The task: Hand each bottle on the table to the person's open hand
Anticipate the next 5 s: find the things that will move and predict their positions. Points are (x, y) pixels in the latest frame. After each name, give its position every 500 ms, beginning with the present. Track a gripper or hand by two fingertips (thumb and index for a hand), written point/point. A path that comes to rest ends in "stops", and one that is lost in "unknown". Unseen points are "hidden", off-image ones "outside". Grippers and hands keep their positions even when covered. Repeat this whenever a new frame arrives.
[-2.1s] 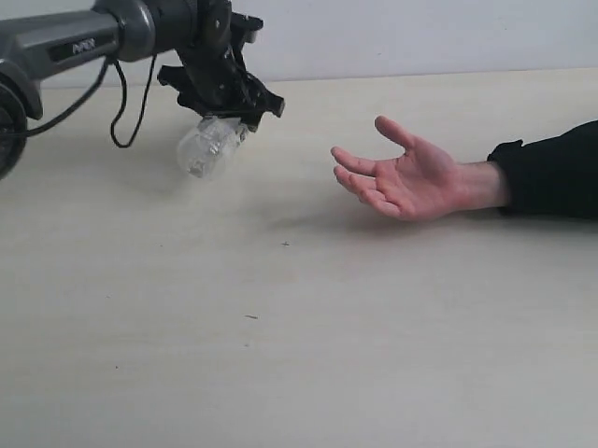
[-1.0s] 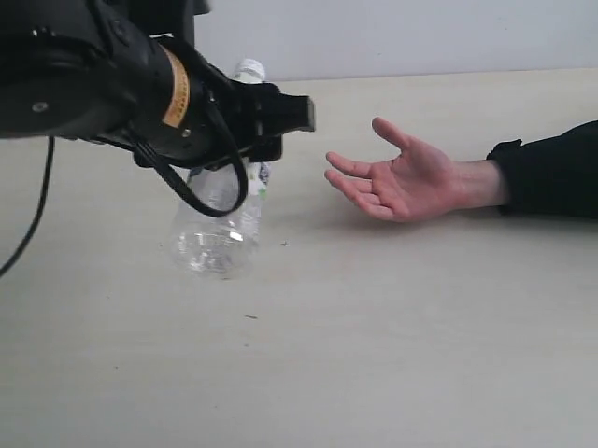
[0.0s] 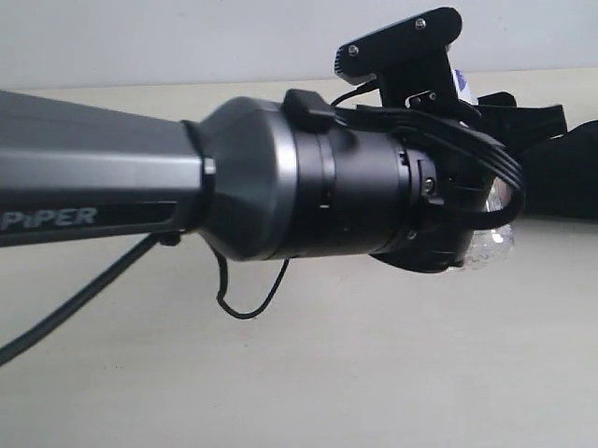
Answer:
clear plastic bottle: (465, 172) (437, 186) (422, 193) (424, 193) (425, 193) hidden hidden hidden hidden hidden hidden
person's hand: (390, 126)/(346, 165) (401, 132)/(362, 185) (410, 137)/(375, 200) (415, 142)/(384, 206) (419, 147)/(389, 209) outside outside outside outside outside outside
robot's left gripper: (429, 149)/(510, 129) (400, 170)/(465, 155) (400, 177)/(463, 165) (387, 179)/(481, 162) (395, 140)/(499, 117) (380, 32)/(382, 32) (262, 85)/(263, 85) outside outside outside outside

